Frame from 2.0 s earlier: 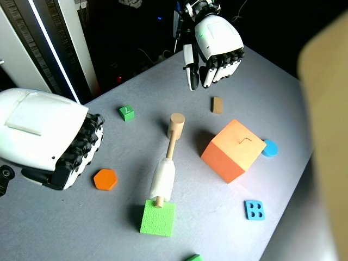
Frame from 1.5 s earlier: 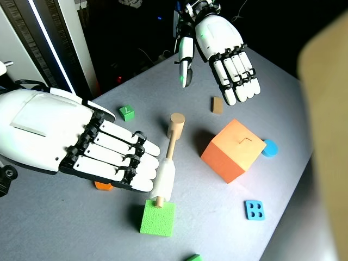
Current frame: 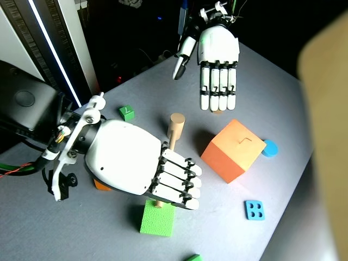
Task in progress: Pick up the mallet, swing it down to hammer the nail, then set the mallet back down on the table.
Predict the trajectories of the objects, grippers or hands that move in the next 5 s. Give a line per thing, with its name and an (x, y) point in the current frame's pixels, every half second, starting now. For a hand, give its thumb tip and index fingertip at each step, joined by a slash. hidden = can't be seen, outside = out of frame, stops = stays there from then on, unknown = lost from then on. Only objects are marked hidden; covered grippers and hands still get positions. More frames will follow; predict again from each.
wooden mallet with white grip: (167, 162) (167, 162) (167, 162) (168, 162) (169, 162) (169, 162) (169, 162) (168, 162) (165, 163) (163, 163) (159, 162)
light green textured cube: (158, 218) (158, 218) (158, 218) (159, 218) (159, 219) (159, 219) (159, 219) (157, 219) (153, 220) (147, 223) (150, 224)
left robot hand: (153, 147)/(200, 171) (163, 150)/(208, 167) (166, 157)/(208, 171) (166, 161)/(206, 176) (164, 163)/(205, 176) (163, 164)/(203, 177) (163, 164)/(202, 178) (162, 165)/(197, 179) (162, 167)/(184, 177) (160, 168)/(172, 174) (156, 166)/(168, 172)
right robot hand: (175, 79)/(204, 109) (179, 84)/(208, 115) (184, 91)/(215, 121) (189, 94)/(220, 124) (191, 98)/(223, 127) (190, 99)/(222, 129) (192, 100)/(226, 129) (194, 102)/(229, 130) stops

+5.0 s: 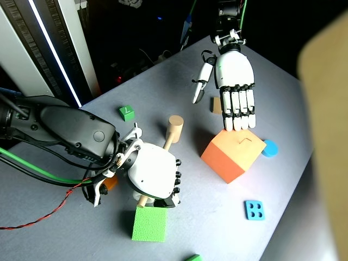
wooden mallet with white grip: (159, 162) (154, 163) (150, 167) (159, 161) (183, 155) (219, 148) (228, 150) (220, 158) (197, 175) (164, 163) (161, 150)
small orange nail: (246, 142) (246, 142) (246, 142) (246, 142) hidden hidden hidden hidden (239, 147) stops
left robot hand: (156, 166)/(168, 172) (151, 164)/(165, 171) (143, 163)/(156, 171) (151, 151)/(170, 161) (175, 143)/(194, 154) (210, 140)/(227, 149) (219, 144)/(234, 152) (213, 153)/(226, 160) (189, 168)/(204, 174) (159, 156)/(172, 163) (159, 146)/(171, 157)

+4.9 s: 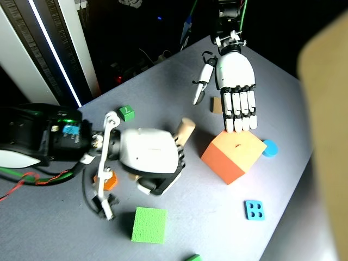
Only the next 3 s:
wooden mallet with white grip: (161, 151) (163, 148) (166, 145) (167, 146) (166, 162) (165, 169) (165, 169)
left robot hand: (158, 147)/(170, 157) (161, 145)/(176, 157) (164, 143)/(181, 158) (167, 140)/(188, 158) (168, 136)/(197, 152) (148, 123)/(182, 139) (115, 105)/(151, 121)
right robot hand: (195, 104)/(230, 132) (191, 97)/(226, 126) (188, 89)/(221, 120) (185, 82)/(217, 115) (184, 81)/(217, 114) (182, 81)/(213, 113) (179, 80)/(206, 112)

